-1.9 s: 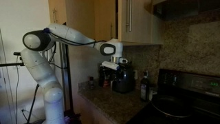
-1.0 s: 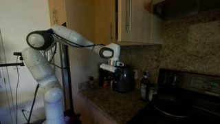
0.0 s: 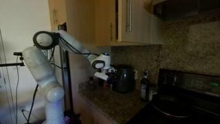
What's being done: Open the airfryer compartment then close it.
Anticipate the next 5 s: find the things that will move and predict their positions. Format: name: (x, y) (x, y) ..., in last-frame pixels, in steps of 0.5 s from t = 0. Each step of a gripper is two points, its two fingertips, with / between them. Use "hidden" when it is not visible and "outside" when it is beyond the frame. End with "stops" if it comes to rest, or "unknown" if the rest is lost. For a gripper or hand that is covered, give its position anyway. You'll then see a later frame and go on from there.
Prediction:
gripper: (109, 86)/(102, 84) (111, 82)/(105, 78) (112, 81)/(106, 78) (113, 81)/(106, 79) (114, 80)/(107, 79) (114, 80)/(107, 78) (111, 81)/(104, 80) (108, 82)/(101, 80) (103, 87)/(96, 83) (108, 92)/(102, 89) (114, 90)/(108, 87)

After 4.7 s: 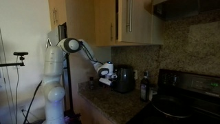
gripper: (112, 90)/(106, 88) (114, 89)/(108, 86) (115, 84)/(111, 82) (115, 84)/(113, 83) (115, 86)/(113, 85) (115, 86)/(113, 86) (113, 89)/(111, 88) (111, 90)/(109, 89) (117, 85)/(113, 83) (116, 85)/(114, 84) (116, 85)/(114, 84)

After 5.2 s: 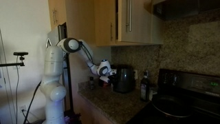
black air fryer basket: (122, 85) (122, 85) (122, 85) (122, 85) (121, 86) (120, 86) (117, 88) stops
gripper: (115, 87)/(113, 86) (114, 87)/(111, 86) (118, 84)/(113, 82) (116, 83)/(114, 82) (114, 84)/(113, 84) (113, 85)/(111, 84) (109, 87)/(108, 86) (111, 86)/(110, 85) (112, 87)/(108, 85) (112, 87)/(107, 85) (111, 86)/(106, 83)

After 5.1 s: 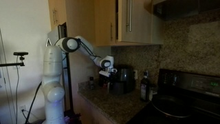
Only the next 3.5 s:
black air fryer basket: (118, 87) (119, 87) (120, 86) (120, 86) (121, 86) stops
gripper: (111, 86)/(106, 83) (115, 83)/(110, 81) (115, 83)/(110, 81) (116, 82)/(111, 80) (115, 83)/(111, 80) (117, 82)/(112, 79) (116, 82)/(112, 79) (114, 86)/(110, 83)

